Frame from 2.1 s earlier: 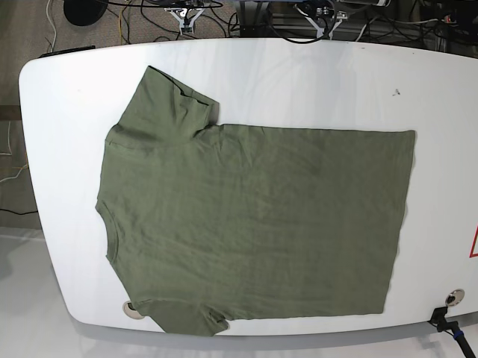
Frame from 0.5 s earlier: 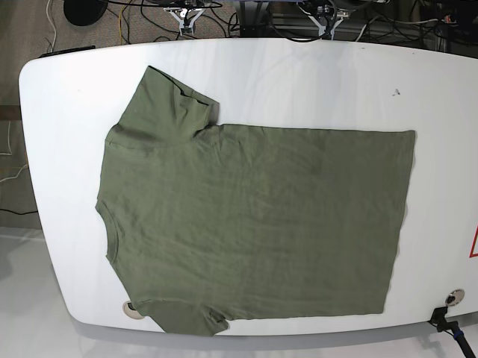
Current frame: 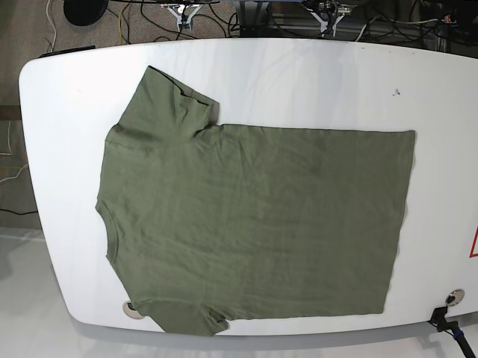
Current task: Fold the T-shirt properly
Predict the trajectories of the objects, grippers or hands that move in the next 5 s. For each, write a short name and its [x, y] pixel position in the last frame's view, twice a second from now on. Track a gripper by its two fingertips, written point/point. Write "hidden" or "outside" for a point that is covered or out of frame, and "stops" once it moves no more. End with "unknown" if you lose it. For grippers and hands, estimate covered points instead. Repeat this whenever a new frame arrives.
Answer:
robot's left gripper: [321, 9]/[321, 9] [321, 7]/[321, 7] outside outside outside [370, 15]/[370, 15] [374, 48]/[374, 48] [376, 72]/[375, 71] [381, 76]/[379, 75] [389, 77]/[386, 76] [394, 84]/[391, 83]
robot's right gripper: [192, 1]/[192, 1] [191, 1]/[191, 1] outside outside outside outside [134, 22]/[134, 22] [130, 47]/[130, 47] [133, 45]/[132, 45] [131, 45]/[131, 45] [137, 41]/[137, 41]

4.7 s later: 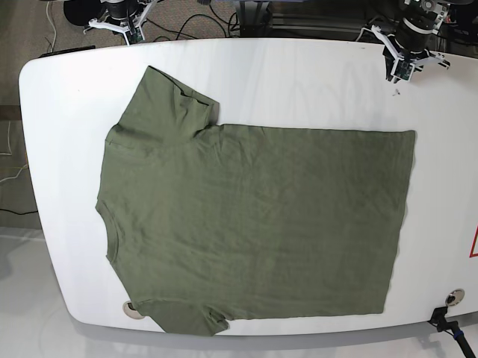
robot's left gripper: [395, 84]/[392, 83] [394, 84]/[391, 83] [394, 84]/[391, 83] [394, 86]/[391, 85] [393, 90]/[390, 88] [391, 112]/[388, 111] [414, 140]/[392, 135] [445, 142]/[427, 142] stops
robot's right gripper: [132, 45]/[131, 45] [145, 27]/[145, 27] [152, 7]/[152, 7] [151, 19]/[151, 19] [156, 63]/[156, 63] [143, 99]/[143, 99] [134, 110]/[121, 110] [129, 83]/[112, 80] [142, 83]/[127, 80] [155, 85]/[141, 82] [168, 96]/[154, 94]

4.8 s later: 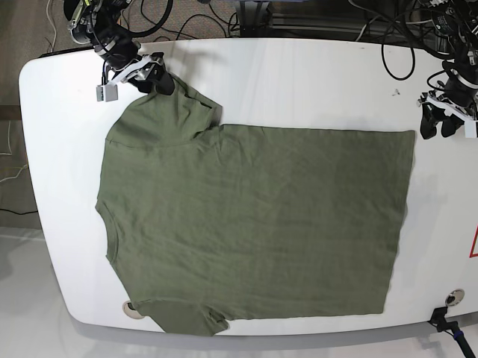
olive green T-shirt: [246, 216] [246, 216] [246, 216] [246, 216] [246, 215] [246, 215] [246, 215] [246, 200] [243, 169] [239, 159] [241, 169]
robot's left gripper: [445, 139]/[429, 141] [445, 139]/[429, 141] [446, 141]/[429, 142] [431, 136]/[416, 140] [418, 144]/[404, 147] [409, 153]/[399, 156] [402, 151]/[402, 151] [403, 130]/[403, 130] [390, 68]/[390, 68] [393, 102]/[393, 102] [401, 132]/[401, 132]
robot's right gripper: [168, 93]/[153, 91] [173, 99]/[158, 97] [166, 96]/[166, 96] [166, 96]/[165, 96] [166, 95]/[165, 95] [166, 94]/[165, 94] [166, 94]/[165, 94] [160, 81]/[159, 80] [147, 28]/[147, 28] [145, 49]/[145, 49] [136, 106]/[135, 106]

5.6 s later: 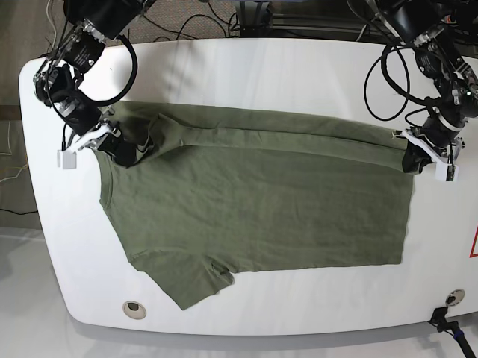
robot's left gripper: [408, 174]/[408, 174] [398, 187]/[398, 187] [396, 193]/[396, 193] [416, 190]/[399, 190] [409, 190]/[390, 184] [406, 169]/[386, 161] [411, 169]/[391, 161] [411, 168]/[391, 160] [423, 154]/[405, 151] [420, 154]/[402, 152] [407, 153]/[406, 153]
robot's right gripper: [130, 164]/[130, 164] [123, 186]/[122, 186] [129, 189]/[129, 189] [121, 182]/[110, 178] [112, 158]/[95, 161] [104, 138]/[87, 140] [106, 131]/[91, 132] [103, 133]/[102, 133] [105, 134]/[104, 134] stops

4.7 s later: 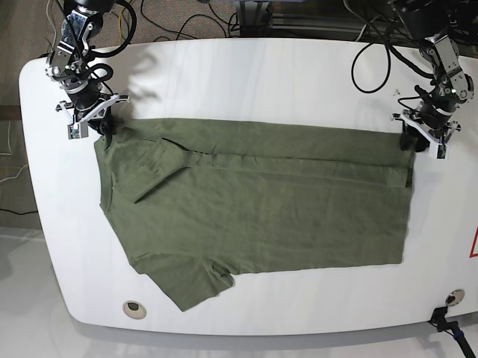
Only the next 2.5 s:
olive green T-shirt: [246, 203] [248, 188] [250, 166] [252, 147] [251, 144] [251, 142]
robot's left gripper: [415, 153]/[407, 153] [406, 144]/[405, 144] [405, 102]/[404, 102] [411, 79]/[410, 79] [421, 83]/[411, 79] [424, 94]/[411, 89]
robot's right gripper: [109, 134]/[107, 134] [108, 124]/[107, 125] [112, 89]/[110, 90] [102, 68]/[100, 68] [102, 68]/[100, 68] [103, 69]/[93, 71]

